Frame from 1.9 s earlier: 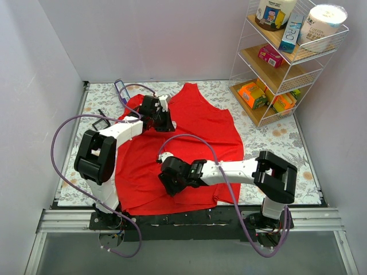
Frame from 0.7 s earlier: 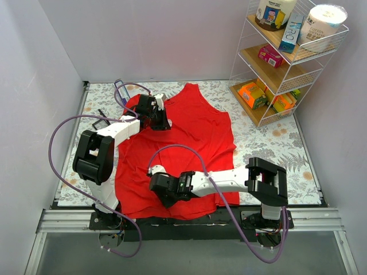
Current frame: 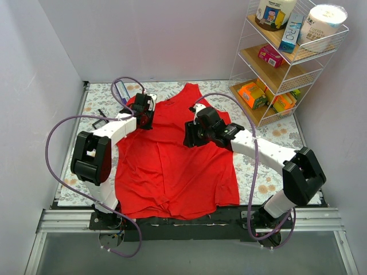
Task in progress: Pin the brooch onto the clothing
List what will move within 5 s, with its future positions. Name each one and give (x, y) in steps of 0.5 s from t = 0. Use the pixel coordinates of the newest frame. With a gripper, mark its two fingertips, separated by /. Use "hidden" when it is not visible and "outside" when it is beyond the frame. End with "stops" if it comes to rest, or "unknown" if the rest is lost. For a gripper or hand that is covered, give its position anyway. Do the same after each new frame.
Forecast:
round brooch: hidden (152, 117) (158, 118) (166, 121) (171, 124) (171, 125) (172, 125) (172, 125) (174, 120) stops
robot's left gripper: (146, 126)/(147, 126) (142, 119)/(144, 119) (162, 124)/(162, 124) (168, 127)/(168, 127) (172, 130)/(172, 130) (173, 130)/(173, 130) (173, 130)/(173, 131) (173, 130)/(173, 130) (173, 122)/(173, 129) (174, 122)/(174, 126) (175, 121)/(174, 124)
robot's right gripper: (183, 143)/(191, 141) (172, 137)/(179, 135) (173, 127)/(177, 123) (171, 123)/(174, 120) (170, 122)/(172, 119) (170, 122)/(170, 122) (169, 121)/(170, 120) (169, 120)/(169, 120) (175, 112)/(175, 112) (175, 109)/(175, 109) (176, 113)/(176, 113)

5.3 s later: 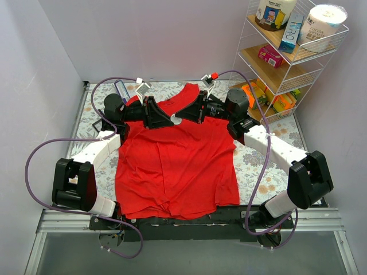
round brooch: (176, 119) (176, 119) (168, 117) (155, 113) hidden hidden hidden hidden hidden (154, 128) (154, 128)
robot's left gripper: (175, 121)/(175, 123) (175, 121)/(175, 122) (174, 119)/(174, 120) (146, 121)/(147, 122) (136, 129)/(137, 130) (135, 133)/(136, 134) (140, 133)/(141, 134) (143, 128)/(144, 128) (150, 129)/(151, 129) (153, 133)/(155, 133) (153, 132)/(154, 132)
robot's right gripper: (176, 113)/(176, 113) (175, 114)/(175, 114) (176, 117)/(178, 114) (189, 125)/(194, 120) (197, 136)/(202, 130) (202, 140)/(207, 132) (202, 142)/(207, 135) (200, 143)/(205, 137) (187, 148)/(192, 144) (168, 139)/(172, 136) (160, 138)/(165, 135)

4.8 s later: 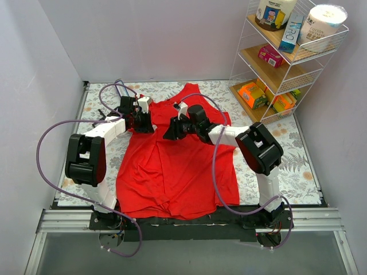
round brooch: (154, 127) (154, 128) (154, 128) (154, 128) (157, 127) (161, 129) (164, 130) stops
robot's left gripper: (153, 131)/(154, 131) (153, 132)/(154, 132) (153, 132)/(154, 132) (154, 131)/(155, 131) (156, 130)/(157, 130) (161, 132)/(162, 133) (162, 133)/(163, 133) stops
robot's right gripper: (163, 137)/(167, 135) (155, 136)/(158, 134) (155, 138)/(156, 138) (155, 138)/(155, 138) (158, 138)/(165, 134) (166, 130)/(170, 125) (166, 132)/(169, 127) (166, 134)/(168, 130) (165, 133)/(167, 130) (165, 133)/(166, 130) (164, 132)/(164, 131)

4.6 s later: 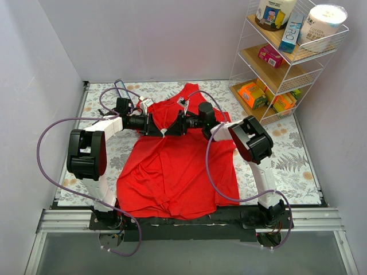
round brooch: (163, 132) (163, 131) (163, 131) (163, 130) (163, 129) (157, 130) (157, 133) (157, 133) (157, 133) (149, 128) (146, 126)
robot's left gripper: (163, 135)/(163, 135) (162, 135)/(163, 135) (162, 135)/(163, 135) (163, 134)/(164, 134) (159, 132)/(160, 132) (149, 131)/(159, 130) (122, 122)/(141, 119) (128, 131)/(143, 129) (137, 130)/(144, 129) (133, 125)/(134, 125) (117, 123)/(130, 119)
robot's right gripper: (165, 133)/(166, 131) (164, 132)/(164, 131) (164, 132)/(165, 131) (167, 130)/(167, 130) (173, 123)/(175, 122) (180, 119)/(186, 116) (212, 143)/(226, 140) (225, 146)/(238, 145) (221, 132)/(231, 132) (231, 130)/(231, 130) (237, 124)/(237, 124)

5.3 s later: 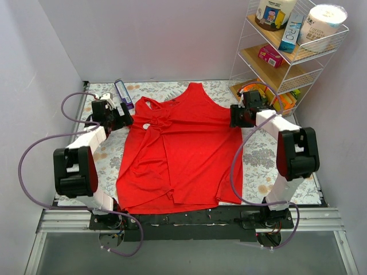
robot's left gripper: (116, 125)/(133, 119) (120, 128)/(136, 123) (120, 129)/(137, 123) (120, 128)/(136, 123) (119, 128)/(136, 122) (118, 129)/(135, 123) (118, 129)/(135, 124) (120, 134)/(134, 129) (124, 134)/(136, 130) (133, 132)/(136, 131) (125, 131)/(126, 131)
robot's right gripper: (230, 126)/(240, 126) (184, 170)/(193, 164) (167, 193)/(175, 187) (165, 190)/(171, 186) (164, 192)/(164, 192) (155, 214)/(155, 214) (153, 211)/(158, 205) (214, 125)/(227, 125) (230, 132)/(242, 133) (232, 136)/(237, 136) (239, 135)/(239, 135)

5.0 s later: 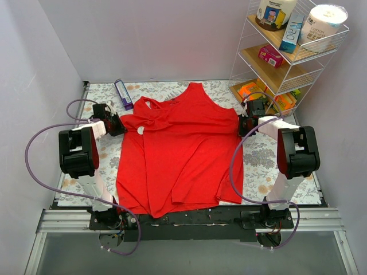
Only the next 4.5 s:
round brooch: (140, 130) (138, 132) (138, 135) (140, 136) (148, 137) (151, 138) (151, 138) (151, 138) (152, 135) (155, 133)
robot's left gripper: (125, 131)/(126, 131) (117, 133)/(118, 133) (112, 136)/(113, 136) (111, 134)/(112, 134) (114, 133)/(116, 132) (114, 127)/(131, 121) (144, 122)/(160, 121) (152, 120)/(160, 120) (157, 115)/(158, 115) (158, 112)/(161, 112)
robot's right gripper: (239, 135)/(239, 135) (243, 135)/(243, 135) (246, 136)/(246, 136) (247, 136)/(247, 136) (247, 137)/(247, 137) (239, 128)/(253, 128) (189, 162)/(202, 155) (175, 195)/(186, 188) (179, 202)/(179, 202) (184, 213)/(184, 213)

